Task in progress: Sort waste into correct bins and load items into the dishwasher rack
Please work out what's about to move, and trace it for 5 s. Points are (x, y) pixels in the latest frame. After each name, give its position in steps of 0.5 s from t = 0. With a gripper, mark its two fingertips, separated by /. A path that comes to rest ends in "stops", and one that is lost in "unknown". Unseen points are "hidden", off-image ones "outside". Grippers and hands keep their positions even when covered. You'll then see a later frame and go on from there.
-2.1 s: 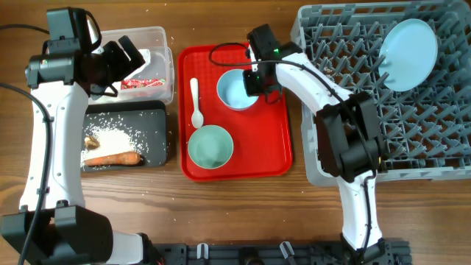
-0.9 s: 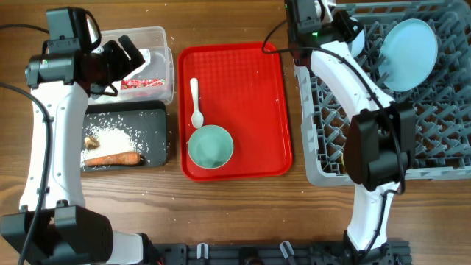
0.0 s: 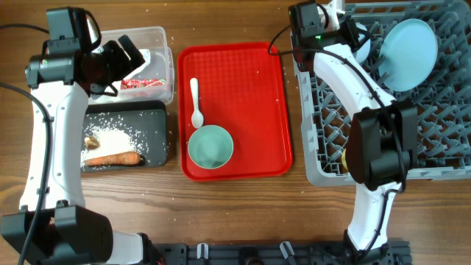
light blue bowl: (357, 43) (332, 57) (323, 62) (323, 62) (323, 62) (323, 62) (323, 63) stops
mint green bowl: (210, 146) (210, 146) (210, 146) (221, 151) (295, 122) (362, 93) (341, 101) (332, 113) stops
white plastic spoon: (197, 105) (197, 105) (197, 105) (197, 105) (197, 105) (197, 105) (197, 105) (197, 105) (197, 105) (199, 103) (234, 87)
robot's left gripper: (110, 78)/(141, 55) (110, 78)/(141, 55) (110, 78)/(141, 55) (110, 78)/(141, 55) (108, 77)/(139, 55) (103, 61)/(133, 39) (100, 52)/(131, 30) (101, 55)/(132, 32) (93, 67)/(125, 44) (93, 74)/(126, 51) (94, 78)/(127, 55)
robot's right gripper: (368, 36)/(369, 36) (329, 47)/(343, 31) (276, 68)/(298, 50) (235, 148)/(237, 146) (380, 94)/(381, 94) (377, 92)/(377, 92) (336, 114)/(344, 111) (261, 81)/(300, 75) (186, 105)/(208, 98) (192, 105)/(202, 104) (209, 87)/(212, 87)

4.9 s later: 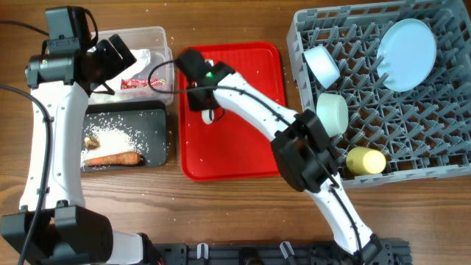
white plastic spoon: (207, 99) (343, 41) (356, 115) (353, 119) stops
robot's left gripper: (94, 78)/(127, 55) (94, 78)/(127, 55) (94, 78)/(127, 55) (94, 78)/(127, 55) (94, 78)/(127, 55) (94, 78)/(126, 55) (94, 78)/(126, 55) (86, 80)/(118, 56) (93, 111)/(129, 98) (101, 142)/(136, 132) (106, 147)/(140, 137)
robot's right gripper: (203, 101)/(206, 101) (335, 40)/(338, 40) (354, 89)/(378, 88) (379, 50)/(429, 53) (377, 43)/(424, 50) (335, 135)/(371, 135) stops

